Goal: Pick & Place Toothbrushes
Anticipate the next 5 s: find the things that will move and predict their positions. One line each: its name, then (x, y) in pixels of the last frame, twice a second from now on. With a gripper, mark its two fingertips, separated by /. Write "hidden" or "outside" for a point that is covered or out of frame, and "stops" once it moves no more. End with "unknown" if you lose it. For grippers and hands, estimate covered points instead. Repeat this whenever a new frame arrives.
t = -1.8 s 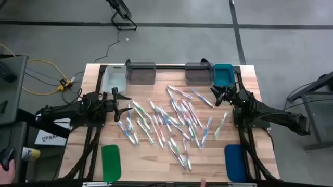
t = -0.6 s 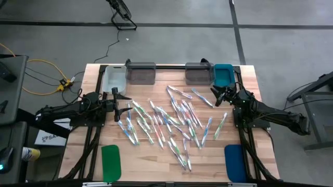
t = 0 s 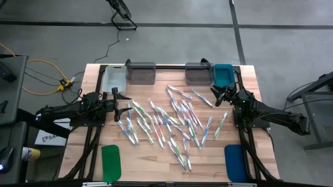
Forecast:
robot's right gripper: (210, 88)/(213, 86) (210, 88)/(213, 86) (211, 88)/(212, 87) (210, 87)/(211, 86) (200, 98)/(202, 97) (198, 116)/(201, 115) (197, 112)/(200, 110) (195, 113)/(198, 111) (197, 119)/(200, 117) (203, 125)/(206, 123) (202, 125)/(205, 123)

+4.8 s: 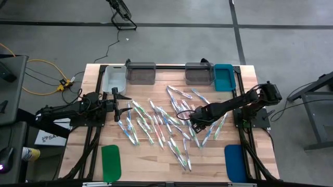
red wrapped toothbrush: (196, 116) (195, 118) (198, 117) (211, 105) (220, 91) (223, 80) (224, 74) stops
robot's right gripper: (202, 125)/(205, 122) (202, 127)/(205, 124) (204, 126)/(205, 125) (216, 116)/(217, 116) (228, 99)/(228, 99) (231, 88)/(232, 88) (229, 80)/(229, 79) (228, 82)/(229, 82) (229, 84)/(229, 84) (228, 86)/(231, 84) (230, 87)/(234, 85)

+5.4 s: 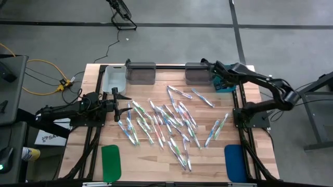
robot's right gripper: (226, 86)/(231, 84) (211, 93)/(215, 92) (196, 105)/(199, 102) (187, 119)/(190, 115) (184, 117)/(188, 115) (185, 117)/(188, 114) (187, 116)/(190, 113) (188, 116)/(191, 112) (187, 116)/(190, 112) (187, 116)/(189, 113) (188, 115)/(188, 115)

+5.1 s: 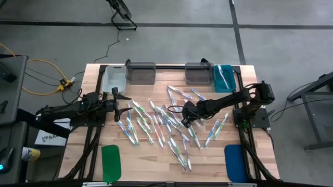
red wrapped toothbrush: (193, 115) (197, 101) (216, 78) (221, 73) (224, 76) stops
robot's right gripper: (188, 116)/(188, 115) (199, 100)/(199, 100) (215, 76)/(216, 76) (223, 71)/(223, 71) (226, 74)/(226, 73) (227, 75)/(227, 75) (224, 76)/(224, 76) stops

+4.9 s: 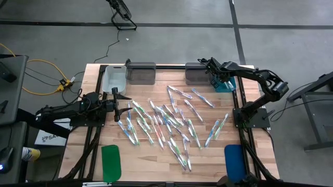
robot's right gripper: (224, 77)/(226, 76) (223, 77)/(228, 74) (226, 84)/(230, 82) (231, 85)/(231, 85) (233, 86)/(233, 86) (228, 84)/(228, 84) (207, 88)/(211, 86) (205, 91)/(209, 89) (209, 91)/(212, 88) (212, 93)/(215, 90) (208, 96)/(211, 93)

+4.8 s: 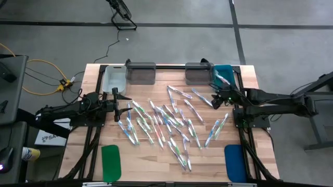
robot's left gripper: (132, 101)/(133, 109) (132, 99)/(133, 108) (143, 109)/(139, 117) (153, 122)/(146, 126) (159, 126)/(152, 129) (157, 128)/(152, 130) (158, 130)/(154, 132) (159, 131)/(155, 133) (159, 134)/(156, 135) (154, 134)/(154, 134) (154, 129)/(154, 129)
robot's right gripper: (211, 95)/(215, 92) (203, 102)/(205, 99) stops

